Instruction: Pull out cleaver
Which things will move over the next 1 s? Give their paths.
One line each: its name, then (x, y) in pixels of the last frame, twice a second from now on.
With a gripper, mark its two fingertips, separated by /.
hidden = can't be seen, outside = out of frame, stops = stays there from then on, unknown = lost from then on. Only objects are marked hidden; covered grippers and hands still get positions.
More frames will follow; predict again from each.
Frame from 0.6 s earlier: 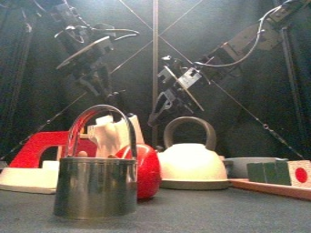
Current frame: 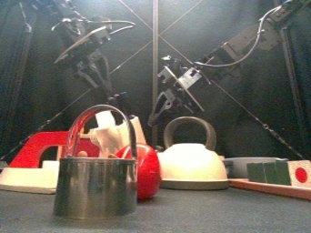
toy cleaver with white blade and black handle: (108, 127) (101, 110) (93, 99)
left gripper: (110, 96)/(105, 98) (101, 80)/(96, 82) (92, 69)/(87, 71)

